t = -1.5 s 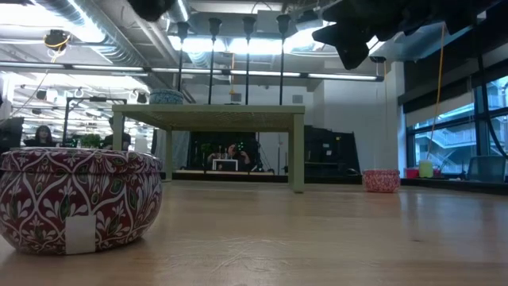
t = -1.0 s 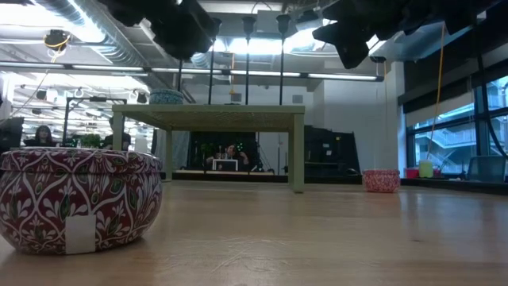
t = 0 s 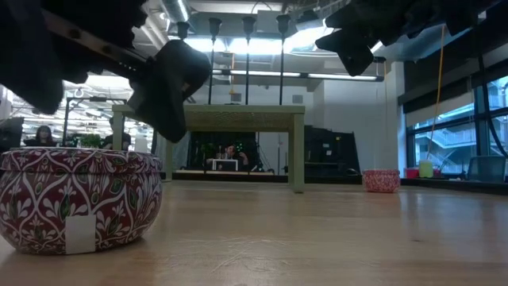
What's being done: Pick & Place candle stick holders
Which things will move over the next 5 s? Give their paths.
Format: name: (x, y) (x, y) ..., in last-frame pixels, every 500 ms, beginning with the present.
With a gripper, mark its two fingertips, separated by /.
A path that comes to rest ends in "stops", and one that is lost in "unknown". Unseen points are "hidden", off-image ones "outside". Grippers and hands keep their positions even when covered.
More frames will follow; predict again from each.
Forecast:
maroon patterned candle tin: (79, 201) (84, 200) (89, 200) (99, 189) (127, 139) (176, 76) (218, 41) (204, 76) (200, 92) (199, 96) (200, 97)
robot's left gripper: (180, 137)/(65, 111) (166, 155)/(34, 135) (170, 175)/(38, 166) (168, 182)/(38, 177) (174, 185)/(54, 183) (229, 47)/(193, 11) (214, 45)/(225, 36) (202, 75)/(219, 72) (195, 90)/(212, 88) stops

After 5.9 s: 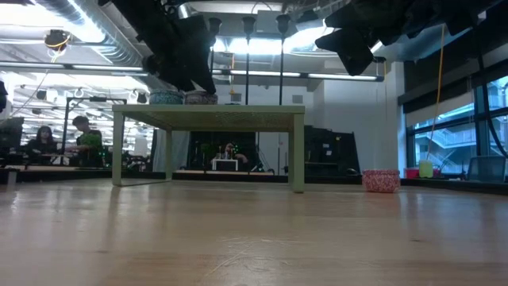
robot's left gripper: (196, 94)/(212, 92) (199, 93)/(214, 90) (198, 27)/(207, 11) outside outside outside outside outside outside outside outside
robot's right gripper: (326, 23)/(316, 43) (326, 23)/(316, 43) (326, 22)/(316, 41) (333, 37)/(322, 53) (327, 51)/(316, 61) (310, 14)/(303, 22) (311, 49)/(302, 56) (336, 115)/(338, 120) (372, 120)/(374, 122) (360, 152)/(372, 157) (365, 167)/(380, 173)

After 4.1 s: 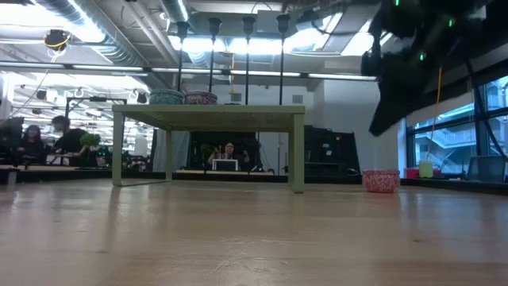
pink patterned candle tin: (381, 181) (381, 181) (381, 181) (379, 181) (377, 181) (376, 181) (368, 180) (360, 180) (354, 180) stops
robot's right gripper: (369, 132)/(372, 135) (362, 156)/(376, 160) (366, 167)/(380, 173) (368, 167)/(379, 174) (372, 170)/(380, 174) (376, 175)/(379, 176) (374, 172)/(376, 174) (369, 166)/(369, 170) (344, 134)/(342, 141) (347, 175)/(347, 175) (346, 175)/(346, 174)

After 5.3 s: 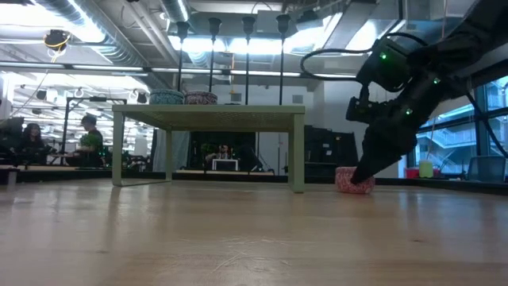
pink patterned candle tin: (355, 180) (353, 178) (351, 152) (325, 81) (254, 57) (239, 83) (238, 97) stops
robot's right gripper: (350, 183)/(351, 181) (352, 186)/(352, 185) (353, 162)/(350, 168) (327, 58)/(320, 84) (245, 56)/(257, 71) (224, 94)/(244, 99) (228, 102)/(247, 106) (226, 103)/(248, 107) (229, 99)/(248, 98) (237, 68)/(255, 69) (237, 85)/(243, 87)

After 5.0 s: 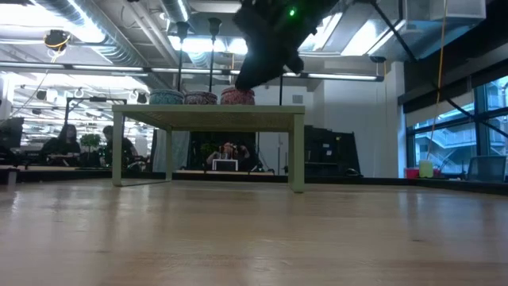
robot's right gripper: (237, 85)/(243, 87) (241, 95)/(241, 95) (254, 70)/(254, 70) outside/(332, 2) (439, 28)/(430, 48) outside outside outside outside outside outside

